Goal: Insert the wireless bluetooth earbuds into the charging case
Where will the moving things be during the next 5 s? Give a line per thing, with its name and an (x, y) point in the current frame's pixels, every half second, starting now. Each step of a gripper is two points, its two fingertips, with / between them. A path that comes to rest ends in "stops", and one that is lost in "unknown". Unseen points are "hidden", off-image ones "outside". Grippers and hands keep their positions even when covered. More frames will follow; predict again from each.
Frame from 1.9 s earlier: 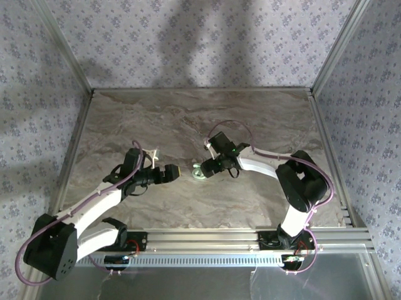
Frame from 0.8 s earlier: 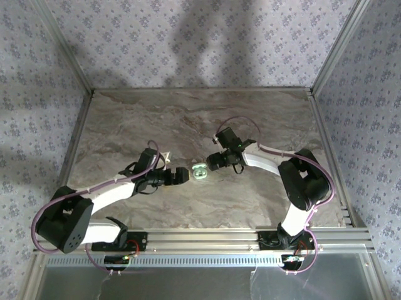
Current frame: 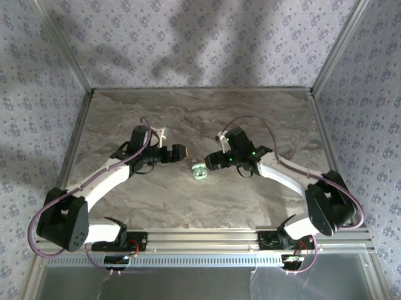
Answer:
robot's left gripper: (170, 154)/(186, 152) (172, 150)/(187, 148) (177, 153)/(187, 151) (192, 150)/(196, 149) (197, 149)/(198, 149) (198, 153)/(199, 153) (198, 153)/(199, 153) (198, 160)/(198, 160) (197, 164)/(197, 164) (195, 166)/(196, 166) (179, 159)/(187, 159)
robot's right gripper: (208, 161)/(224, 156) (215, 179)/(230, 175) (216, 182)/(223, 181) (209, 181)/(209, 181) (206, 177)/(206, 177) (204, 175)/(204, 175) (204, 175)/(204, 175) (203, 175)/(204, 175) (203, 176)/(204, 176) (204, 177)/(204, 177) (196, 176)/(208, 174)

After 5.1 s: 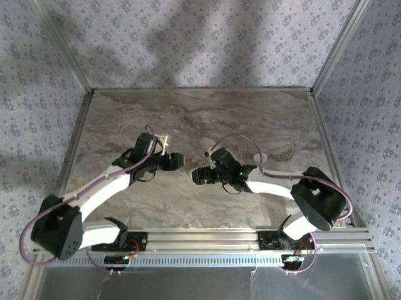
mint green charging case: (196, 173) (196, 173) (196, 173) (196, 173) hidden hidden hidden hidden hidden (222, 161) (222, 161)
robot's left gripper: (171, 159)/(183, 160) (147, 165)/(166, 164) (144, 163)/(163, 162) (144, 163)/(163, 162) (144, 163)/(163, 162) (146, 163)/(165, 162) (154, 163)/(172, 165) (151, 160)/(168, 165) (145, 161)/(165, 164) (133, 147)/(155, 145) (108, 150)/(129, 143)
robot's right gripper: (194, 175)/(208, 172) (186, 173)/(206, 167) (187, 172)/(205, 168) (191, 174)/(205, 170) (204, 164)/(217, 162) (215, 161)/(229, 160) (208, 160)/(229, 158) (206, 172)/(226, 164) (216, 168)/(238, 161) (248, 143)/(270, 145) (294, 147)/(313, 159)

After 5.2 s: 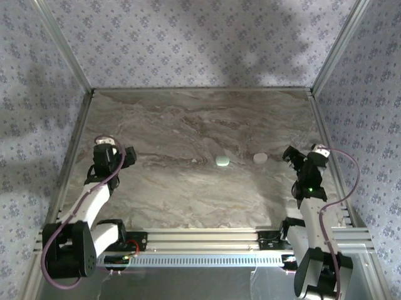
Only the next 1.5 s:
robot's left gripper: (107, 156)/(129, 150) (109, 150)/(130, 145) (111, 146)/(132, 143) (112, 145)/(133, 142)
robot's right gripper: (292, 148)/(312, 160) (282, 148)/(303, 156) (268, 143)/(290, 145) (270, 141)/(291, 143)

